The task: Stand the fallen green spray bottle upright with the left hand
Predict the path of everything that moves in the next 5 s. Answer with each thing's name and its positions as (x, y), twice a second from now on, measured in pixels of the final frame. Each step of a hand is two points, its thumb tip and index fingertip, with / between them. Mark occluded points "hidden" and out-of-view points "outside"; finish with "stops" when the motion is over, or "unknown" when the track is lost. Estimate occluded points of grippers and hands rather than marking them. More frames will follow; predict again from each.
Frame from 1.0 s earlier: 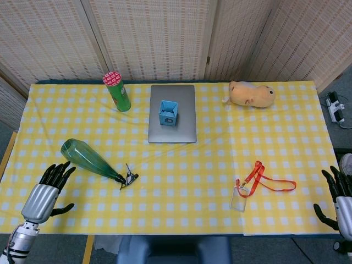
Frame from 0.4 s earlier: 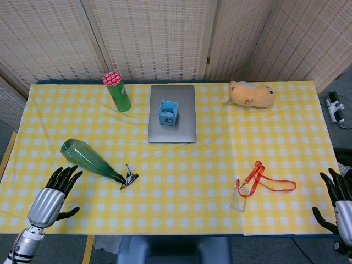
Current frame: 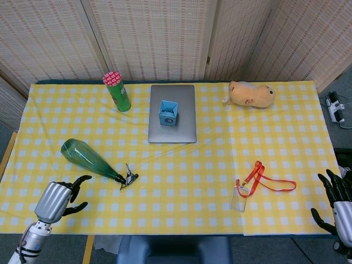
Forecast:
green spray bottle: (95, 162) (95, 162) (95, 162) (96, 160) (99, 153) (95, 155) (92, 167) (91, 164) (89, 161) (79, 162) (79, 162)
left robot hand: (87, 203)/(91, 177) (105, 188)/(109, 172) (108, 182)/(115, 167) (108, 178)/(115, 163) (110, 170)/(114, 158) (97, 172)/(100, 155) (87, 172)/(82, 152) (88, 166)/(83, 147) (84, 166)/(77, 140) (52, 161)/(45, 131) (25, 170)/(9, 137)
right robot hand: (312, 209)/(318, 174) (315, 206)/(322, 172) (312, 206)/(318, 172) (312, 205)/(318, 172) (313, 205)/(318, 172) (310, 209)/(314, 174) (306, 210)/(309, 176) (306, 210)/(309, 175) (307, 210)/(311, 175) stops

